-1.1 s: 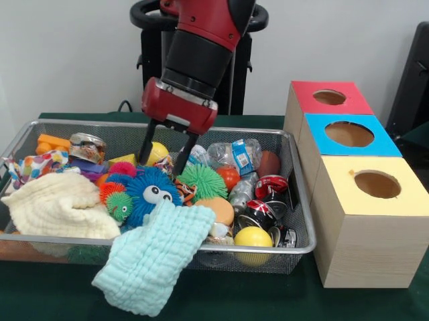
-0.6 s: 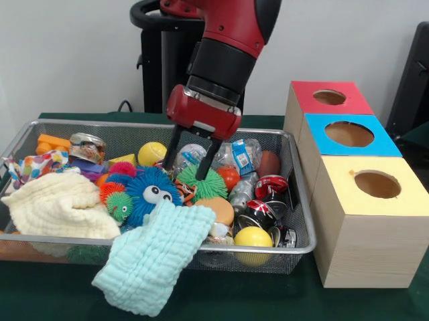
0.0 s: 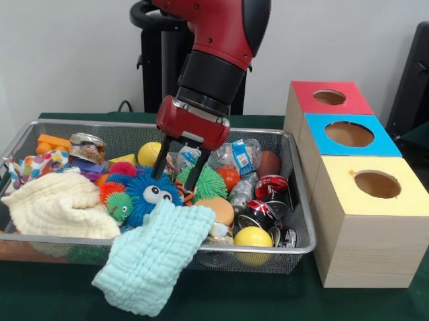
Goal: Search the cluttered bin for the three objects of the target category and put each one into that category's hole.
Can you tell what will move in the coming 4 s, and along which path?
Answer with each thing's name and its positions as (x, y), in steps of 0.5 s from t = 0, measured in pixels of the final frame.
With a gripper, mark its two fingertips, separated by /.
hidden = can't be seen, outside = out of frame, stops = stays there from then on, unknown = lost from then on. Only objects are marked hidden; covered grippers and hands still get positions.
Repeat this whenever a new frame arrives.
gripper: (180, 187)/(156, 179) (176, 202)/(152, 194) (188, 207)/(165, 199) (190, 202)/(167, 194) (154, 184)/(130, 174) (156, 181)/(132, 172) (181, 181)/(159, 172) (175, 183)/(153, 174) (167, 185)/(144, 176)

